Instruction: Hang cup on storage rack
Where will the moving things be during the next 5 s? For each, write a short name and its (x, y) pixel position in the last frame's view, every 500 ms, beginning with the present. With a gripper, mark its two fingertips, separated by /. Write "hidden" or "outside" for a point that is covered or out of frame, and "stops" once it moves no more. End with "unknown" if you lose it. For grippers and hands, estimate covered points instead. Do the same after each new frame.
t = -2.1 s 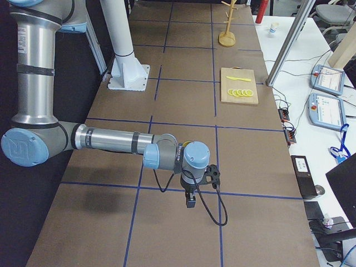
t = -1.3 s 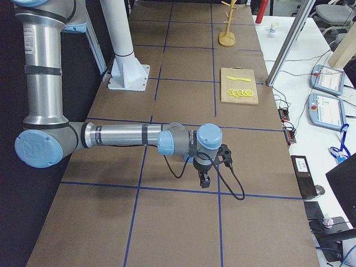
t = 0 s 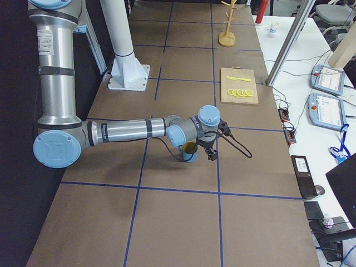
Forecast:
blue cup with yellow interior: (189, 152) (189, 152) (189, 152) (189, 149) (190, 145) (191, 140) (191, 123) (190, 102) (190, 81) (190, 73) (190, 74)
robot's right gripper: (199, 144)/(209, 158) (194, 146)/(203, 160) (189, 150)/(197, 163) (189, 154)/(195, 163) (193, 156)/(193, 156) (197, 139)/(197, 140) (200, 106)/(200, 107) (194, 82)/(194, 83) (189, 73)/(188, 74) (188, 75)/(188, 75) (189, 74)/(187, 77)

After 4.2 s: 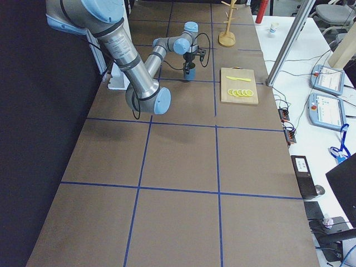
robot's left gripper: outside outside outside outside outside outside outside outside outside/(200, 2) (206, 14)/(198, 17) (203, 35)/(193, 39)
robot's right gripper: (188, 74)/(188, 74) (188, 75)/(188, 76) (190, 70)/(187, 76) (197, 61)/(195, 70) (211, 77)/(213, 87) (219, 103)/(223, 115) (208, 137)/(213, 152) (182, 167)/(186, 185) stops

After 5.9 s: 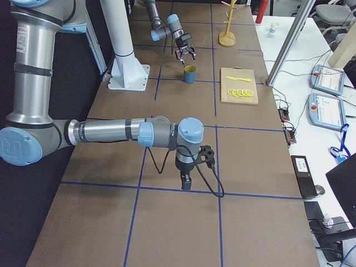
blue cup with yellow interior: (190, 75) (190, 75) (190, 75) (193, 72) (197, 68) (203, 62) (217, 49) (230, 37) (245, 12) (247, 7) (246, 4)
robot's left gripper: (194, 61)/(184, 65) (191, 67)/(180, 71) (189, 70)/(183, 73) (187, 71)/(185, 72) (189, 69)/(187, 70) (197, 62)/(196, 62) (210, 51)/(211, 49) (229, 30)/(231, 27) (242, 10)/(244, 7) outside (242, 2)/outside

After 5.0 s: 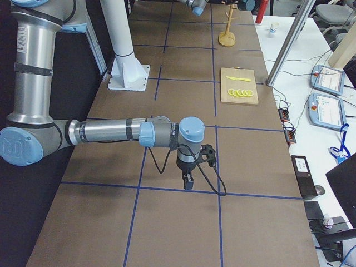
blue cup with yellow interior: (246, 4) (244, 5) (243, 6) (241, 7) (239, 9) (236, 12) stops
robot's left gripper: (242, 2)/outside (241, 4)/(242, 1) (238, 6)/(239, 3) (236, 7)/(238, 4) (235, 7)/(237, 4) (233, 8)/(234, 6) (231, 12)/(232, 10) (228, 16)/(233, 7) (222, 11)/outside (211, 8)/outside (209, 11)/(211, 3)

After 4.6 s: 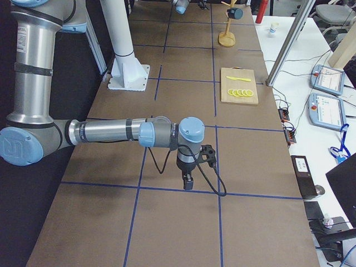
robot's left gripper: (210, 9)/outside (208, 12)/(209, 5) (209, 10)/(206, 11) outside/(211, 7) outside outside outside outside outside stops

